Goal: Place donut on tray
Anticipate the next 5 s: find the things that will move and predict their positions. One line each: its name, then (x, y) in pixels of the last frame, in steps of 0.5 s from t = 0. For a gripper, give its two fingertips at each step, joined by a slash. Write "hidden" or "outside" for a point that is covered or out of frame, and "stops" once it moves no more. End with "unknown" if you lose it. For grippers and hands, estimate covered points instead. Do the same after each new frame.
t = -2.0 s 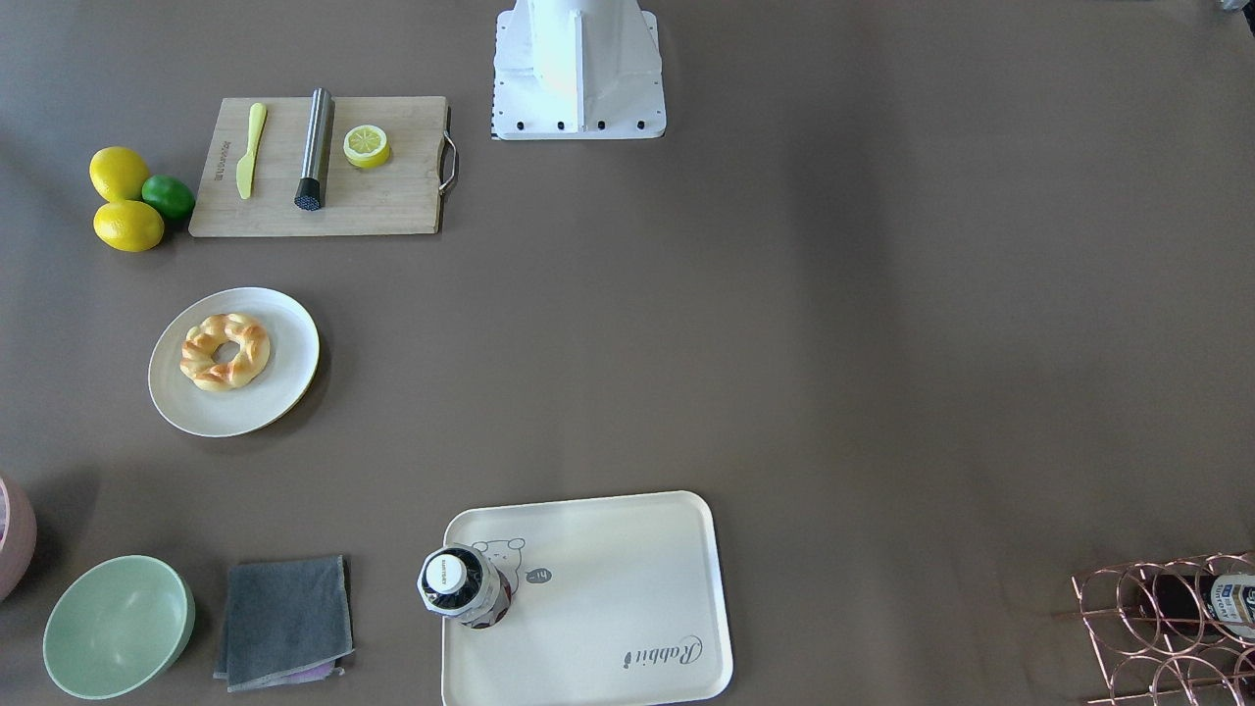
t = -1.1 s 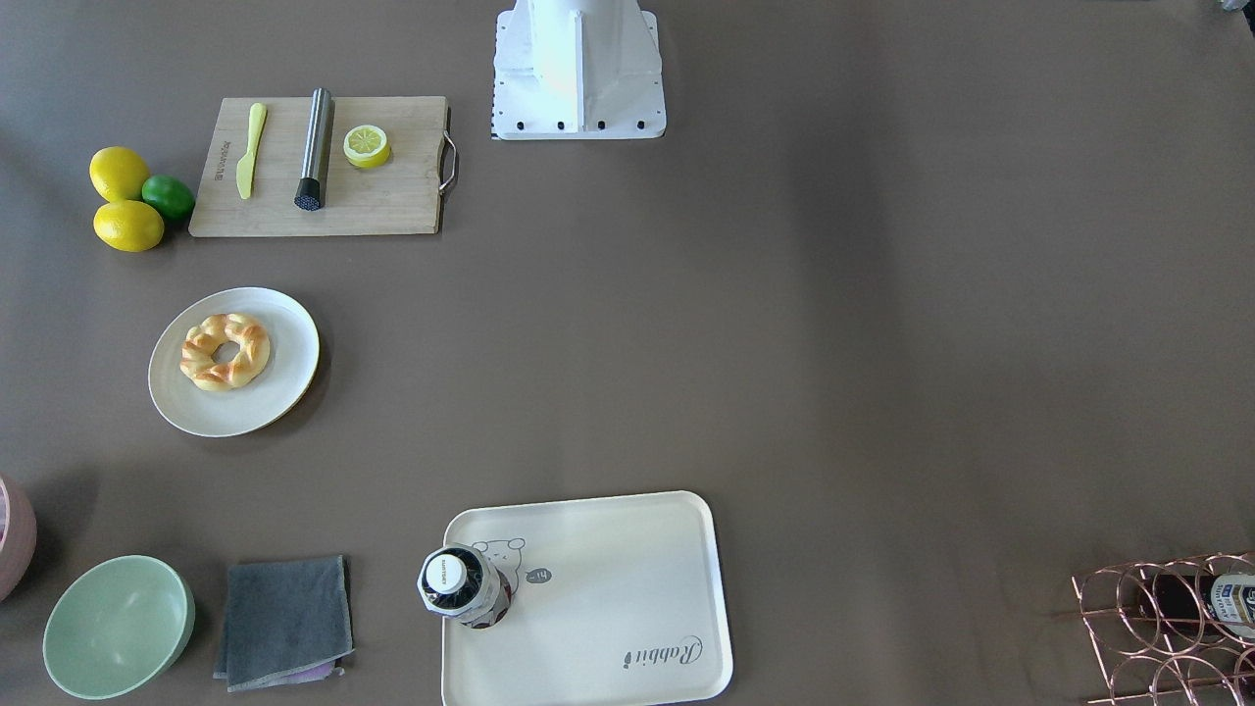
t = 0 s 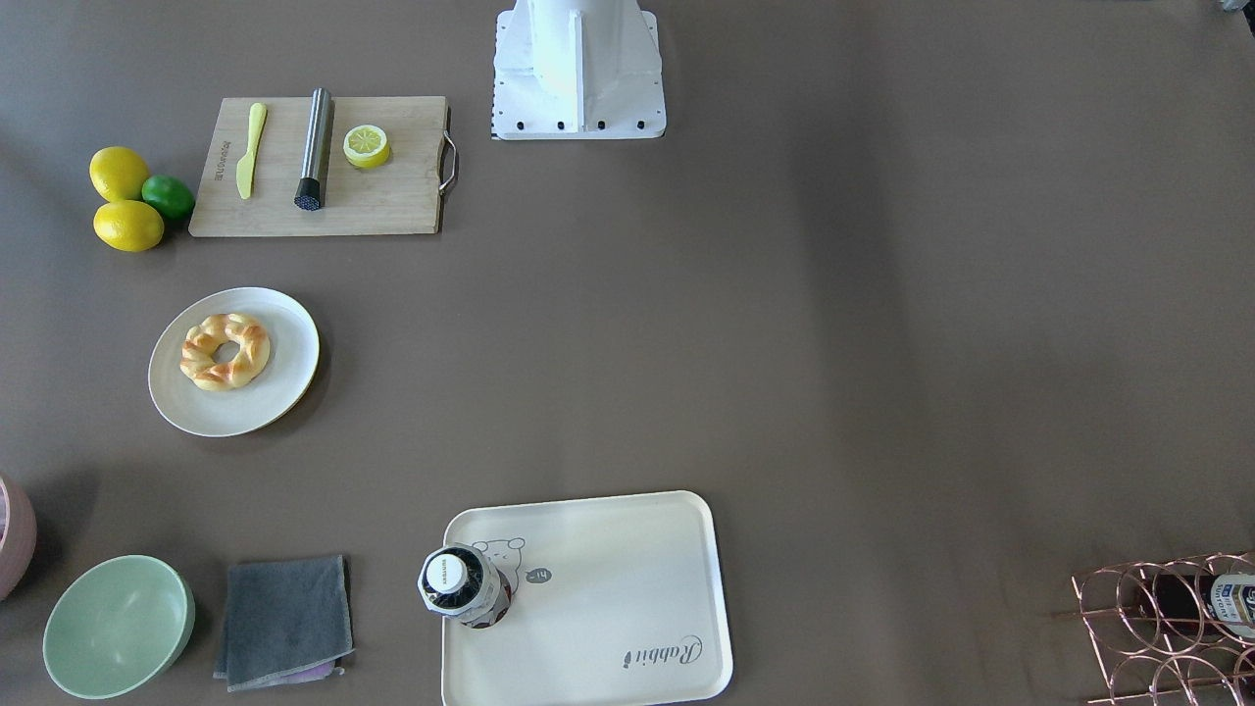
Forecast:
white round plate: (233, 361) (233, 361) (233, 361) (233, 361) (233, 361) (240, 364) (250, 368) (312, 358) (454, 313) (531, 274) (565, 243)
golden twisted donut: (226, 351) (226, 351) (226, 351) (226, 351) (226, 351) (232, 353) (242, 356) (303, 344) (437, 301) (512, 263) (545, 233)
robot's left gripper: outside outside outside outside outside outside outside outside outside (1079, 208)/(1018, 190) (818, 196)/(759, 182)
robot's right gripper: outside (62, 321)/outside (130, 351)/(69, 361) (162, 366)/(108, 371) (164, 370)/(127, 373) (167, 372)/(134, 374) (158, 372)/(156, 373) (221, 364)/(219, 364) (366, 327)/(363, 328) (468, 280)/(465, 280) (475, 248)/(473, 248)

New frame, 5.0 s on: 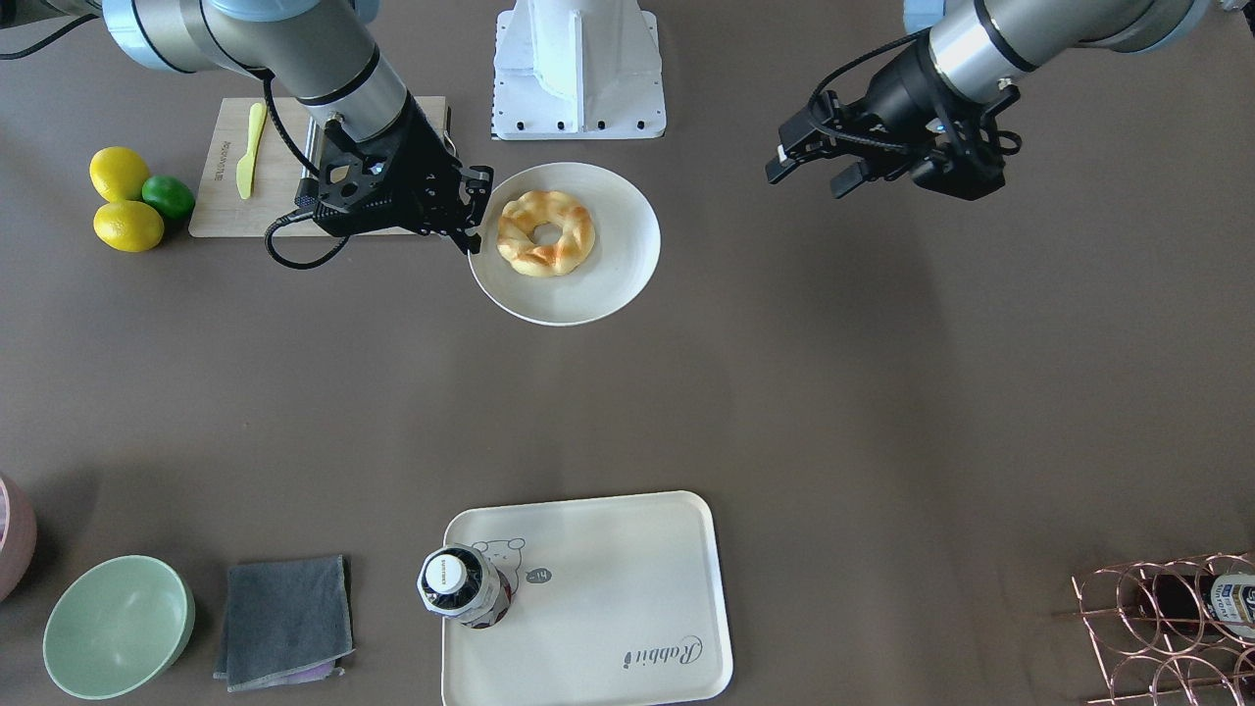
white round plate: (565, 243) (568, 229) (571, 214) (573, 203) (573, 199) (581, 216) (605, 281) (656, 425) (643, 481) (629, 535) (616, 588)
golden twisted donut: (545, 233) (548, 219) (551, 204) (553, 193) (555, 189) (563, 206) (585, 271) (629, 413) (615, 474) (601, 532) (586, 590)
robot's left gripper: (821, 196)/(762, 182) (711, 197)/(654, 187) (680, 199)/(630, 190) (666, 198)/(636, 193) (650, 194)/(648, 194) (650, 195)/(647, 195) (674, 249)/(672, 249) (719, 379)/(717, 380) (731, 489)/(730, 491) (687, 533)/(686, 535) (644, 509)/(643, 511)
robot's right gripper: (475, 248)/(473, 249) (474, 223)/(471, 223) (482, 211)/(480, 212) (485, 205)/(482, 206) (495, 200)/(486, 201) (523, 187)/(460, 193) (490, 201)/(414, 210) (399, 237)/(318, 251) (255, 252)/(170, 273) (180, 250)/(92, 274) (164, 250)/(76, 273)

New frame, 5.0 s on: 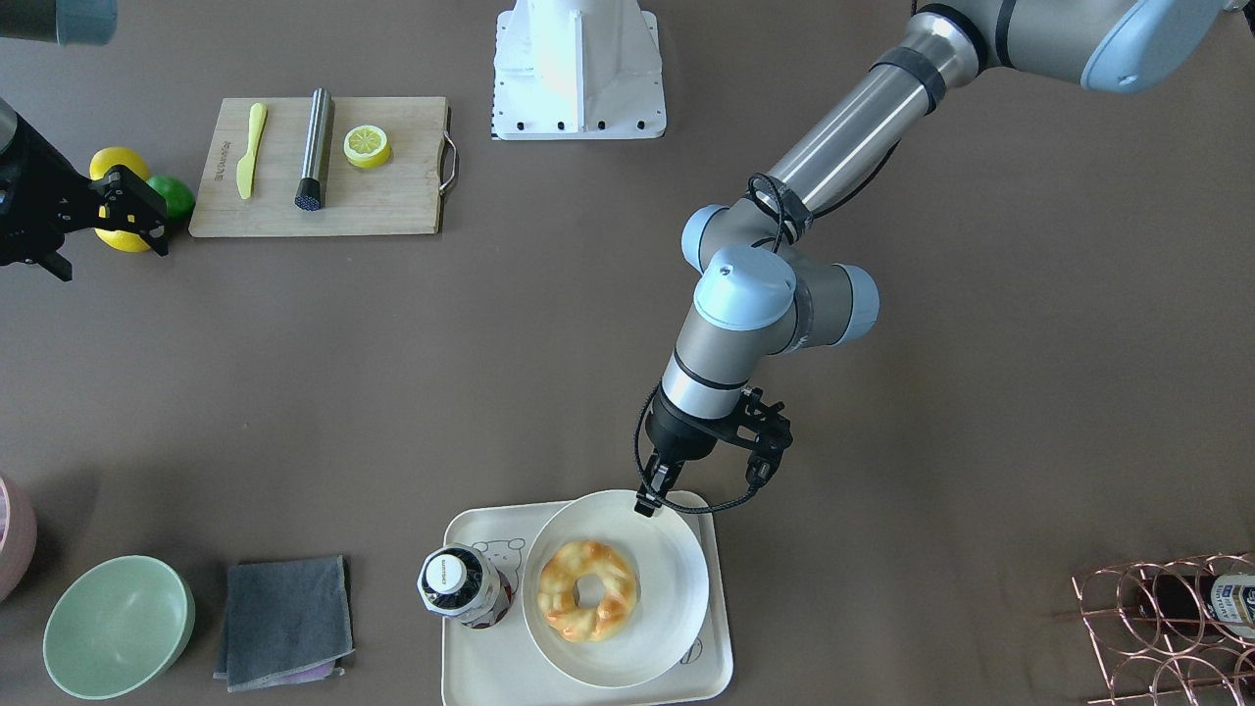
robot's left gripper: (644, 509)/(643, 511) (645, 511)/(644, 512) (655, 518)/(653, 520) (685, 486)/(667, 507) (832, 376)/(779, 402) (1085, 271)/(1008, 279) outside/(1209, 199) outside stops
robot's right gripper: (164, 250)/(76, 273) (161, 249)/(72, 272) (160, 249)/(71, 272) (154, 253)/(65, 277) (78, 275)/outside outside outside outside outside outside outside

